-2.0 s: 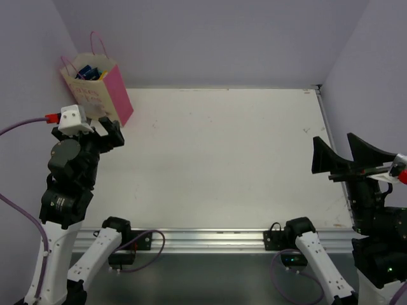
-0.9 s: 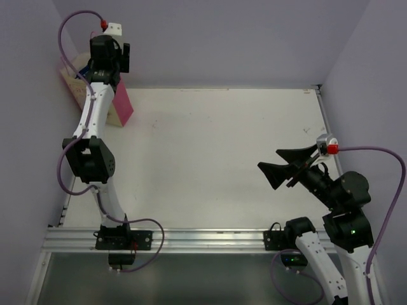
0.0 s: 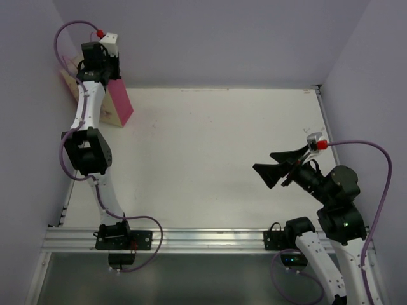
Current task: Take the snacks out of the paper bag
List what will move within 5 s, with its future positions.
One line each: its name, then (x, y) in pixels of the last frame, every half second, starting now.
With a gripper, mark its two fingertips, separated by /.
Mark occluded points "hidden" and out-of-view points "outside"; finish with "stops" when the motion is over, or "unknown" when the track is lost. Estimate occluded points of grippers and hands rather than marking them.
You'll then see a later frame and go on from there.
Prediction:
pink and cream paper bag: (100, 93) (132, 107) (215, 135) (221, 138) (221, 139) (213, 136) (188, 129) (187, 136) (187, 136) (184, 129) (185, 129)
blue M&M's packet: hidden hidden (206, 130) (212, 133) (213, 133) (207, 129) (186, 123) (182, 138) (180, 140) (207, 136) (244, 141)
yellow candy packet: hidden hidden (222, 137) (226, 140) (228, 140) (219, 138) (193, 135) (194, 145) (194, 147) (182, 144) (185, 141)
teal Fox's candy bag: hidden hidden hidden hidden hidden hidden (189, 143) hidden hidden (183, 153) (181, 149)
dark blue chip bag: hidden hidden (217, 121) (226, 125) (226, 125) (222, 123) (199, 120) (197, 125) (194, 122) (196, 115) (195, 121)
blue and silver chip bag: hidden hidden (221, 116) (230, 119) (231, 119) (227, 119) (205, 118) hidden hidden (200, 113) (200, 117)
robot's left gripper: (119, 69)/(120, 70) (153, 90)/(153, 90) (184, 108)/(203, 116) (196, 110)/(215, 115) (206, 114)/(207, 114) (194, 102)/(194, 102) (188, 97)/(188, 97) (187, 108)/(187, 108) (187, 108)/(187, 108) (187, 103)/(187, 103) (190, 104)/(190, 104)
robot's right gripper: (254, 164)/(269, 154) (257, 167)/(272, 154) (259, 168)/(276, 154) (260, 168)/(277, 154) (260, 160)/(278, 149) (242, 114)/(262, 103) (208, 117)/(223, 108) (190, 135)/(202, 132) (179, 138)/(183, 138) (212, 129)/(212, 129) (225, 126)/(238, 125)

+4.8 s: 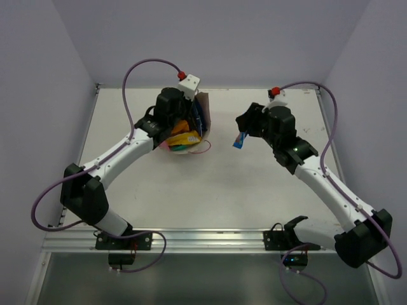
pink and cream paper bag: (184, 126) (186, 136) (182, 132) (181, 132) (182, 134) (182, 136) (184, 135) (185, 140) stops
blue M&M's packet: (242, 136) (250, 152) (250, 152) (250, 152) (250, 152) (250, 152) (250, 152) hidden (272, 149) stops
yellow candy packet: (184, 138) (188, 149) (181, 145) (180, 145) (182, 146) (186, 146) (224, 119) (233, 138) (239, 146) stops
orange snack bag: (179, 128) (182, 133) (175, 133) (175, 133) (177, 133) (180, 132) (177, 132) (180, 136) (185, 139) (188, 138) (189, 137)
teal Fox's candy bag: (180, 147) (184, 155) (179, 152) (179, 152) (182, 153) (186, 154) (187, 150) (189, 154) (190, 158) hidden hidden
dark blue chip bag: (195, 119) (195, 123) (194, 117) hidden hidden (191, 119) (193, 124) (196, 128) (199, 128) stops
blue and silver chip bag: (200, 116) (200, 119) hidden hidden hidden hidden (202, 123) (202, 126) hidden hidden hidden
robot's left gripper: (189, 103)/(189, 103) (190, 109)/(190, 109) (184, 106)/(184, 106) (183, 107)/(183, 107) (182, 107)/(182, 107) (183, 108)/(183, 108) (181, 107)/(181, 107) (185, 114)/(185, 114) (192, 120)/(192, 120) (196, 119)/(196, 119) (197, 120)/(197, 120)
robot's right gripper: (237, 119)/(247, 120) (191, 142)/(201, 129) (181, 154)/(189, 138) (180, 151)/(186, 138) (185, 158)/(192, 145) (188, 147)/(188, 147) (220, 121)/(220, 121) (213, 138)/(228, 136) (186, 152)/(198, 154) (187, 152)/(196, 157) (184, 150)/(188, 152)

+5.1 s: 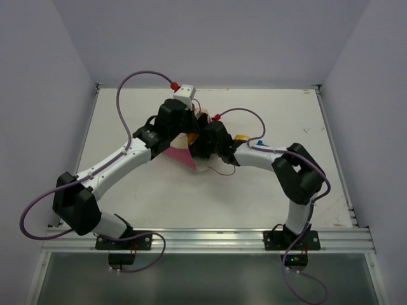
pink and cream paper bag: (186, 141) (186, 137) (188, 138) (187, 138) (186, 137) (206, 134) (198, 130) (178, 129) (171, 137) (178, 143) (176, 142)
blue M&M's packet: (271, 150) (267, 152) (277, 159) stops
yellow candy packet: (240, 146) (236, 146) (258, 147) (258, 147) (258, 147) (258, 147) (258, 147) (258, 147) (258, 147) hidden (258, 147)
yellow candy packet: hidden (223, 133) (235, 145) stops
orange snack bag: (189, 137) (185, 133) (185, 133) (184, 132) (187, 132) (213, 127) (206, 109) (209, 100) (230, 123) (212, 125) (211, 124)
teal Fox's candy bag: hidden (196, 146) (196, 146) (195, 148) (201, 149) (228, 136) (215, 128) (190, 136) (175, 149) (186, 152) (186, 151)
purple Fox's candy bag: hidden hidden hidden hidden hidden hidden hidden (179, 132) (166, 141) (179, 146) hidden
dark blue chip bag: (201, 126) (198, 125) (199, 126) (198, 125) (198, 121) (206, 118) (192, 116) (179, 120) (174, 129) (184, 134) (186, 132)
blue and silver chip bag: hidden (204, 122) (205, 123) hidden hidden (212, 114) hidden (183, 113) (182, 126) (190, 130) (191, 128)
robot's left gripper: (195, 120)/(195, 120) (190, 112)/(190, 112) (191, 113)/(191, 113) (191, 114)/(191, 114) (190, 114)/(190, 114) (187, 110)/(187, 110) (183, 107)/(183, 107) (158, 97)/(158, 97) (165, 110)/(165, 110) (181, 120)/(181, 120) (180, 118)/(180, 118)
robot's right gripper: (187, 150)/(187, 150) (227, 133)/(227, 133) (225, 127)/(236, 133) (181, 137)/(190, 142) (184, 142)/(184, 142) (217, 129)/(217, 129) (199, 100)/(199, 100) (225, 62)/(225, 62) (233, 91)/(239, 92) (192, 127)/(204, 129) (184, 154)/(195, 160)

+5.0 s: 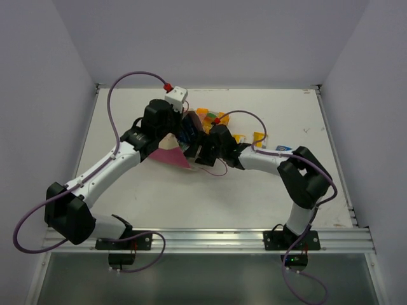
pink and cream paper bag: (176, 142) (174, 141) (172, 139) (166, 135) (170, 139) (167, 140) (162, 138) (158, 137) (159, 138) (165, 140) (165, 140)
teal Fox's candy bag: (186, 151) (183, 144) (200, 145) (235, 125) (242, 133) (244, 136) (245, 137) (246, 138) (241, 136) stops
purple Fox's candy bag: hidden hidden hidden hidden hidden hidden hidden (234, 126) (258, 141) (275, 137) (277, 137)
dark blue chip bag: (186, 132) (186, 130) (184, 128) (180, 127) (182, 130) hidden hidden (175, 132) (176, 132) (177, 133) (181, 133)
blue and silver chip bag: (191, 128) (191, 125) (189, 124) (185, 125) (187, 125) hidden hidden (179, 129) (181, 130) hidden hidden
robot's left gripper: (180, 118)/(180, 118) (182, 121)/(182, 121) (177, 118)/(177, 118) (177, 120)/(177, 120) (178, 119)/(178, 119) (181, 123)/(181, 123) (179, 121)/(179, 121) (172, 123)/(172, 123) stops
robot's right gripper: (184, 154)/(195, 160) (177, 151)/(180, 153) (199, 135)/(199, 135) (230, 113)/(243, 117) (180, 144)/(191, 149) (163, 144)/(173, 151) (177, 149)/(177, 149) (220, 122)/(220, 122) (209, 120)/(221, 118) (176, 138)/(188, 131) (180, 135)/(180, 135)

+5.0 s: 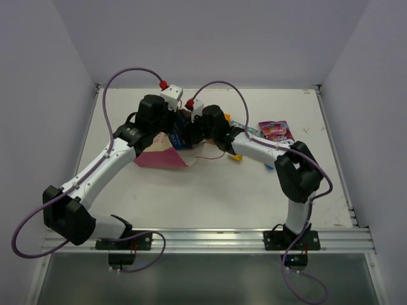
pink and cream paper bag: (165, 140) (144, 138) (151, 139) (167, 142) (167, 141) (166, 142) (161, 143) (147, 137) (153, 129) (171, 123) (163, 125)
dark blue chip bag: (181, 133) (217, 102) (234, 77) (240, 98) stops
blue and silver chip bag: hidden (167, 133) (172, 132) (179, 130) (179, 129) (180, 130) (181, 130) (195, 126) (225, 153) (220, 180) (220, 180)
robot's left gripper: (173, 120)/(173, 120) (166, 126)/(166, 126) (167, 124)/(167, 124) (173, 125)/(173, 125) (175, 122)/(175, 122) (176, 124)/(176, 124) (174, 124)/(174, 124) (161, 121)/(161, 121) (162, 108)/(162, 108) (157, 100)/(157, 100) (140, 118)/(159, 115)
robot's right gripper: (182, 135)/(182, 135) (222, 98)/(222, 98) (237, 73)/(237, 73) (248, 105)/(261, 109) (180, 137)/(192, 130) (181, 134)/(195, 127) (182, 132)/(182, 132) (198, 127)/(198, 127) (225, 166)/(227, 167) (233, 168)/(251, 168) (241, 160)/(261, 158)

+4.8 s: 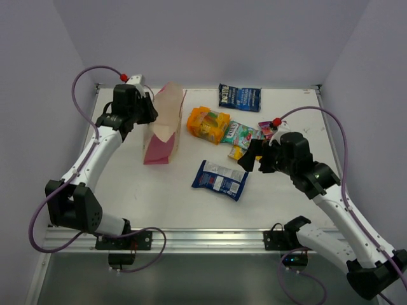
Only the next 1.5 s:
pink and cream paper bag: (163, 125) (162, 125) (152, 125) (148, 125)
robot's left gripper: (152, 115)/(157, 114) (130, 115)/(153, 110) (120, 113)/(143, 107) (97, 114)/(124, 108)
robot's right gripper: (239, 161)/(259, 160) (248, 149)/(269, 146) (251, 145)/(274, 142) (285, 131)/(313, 129)

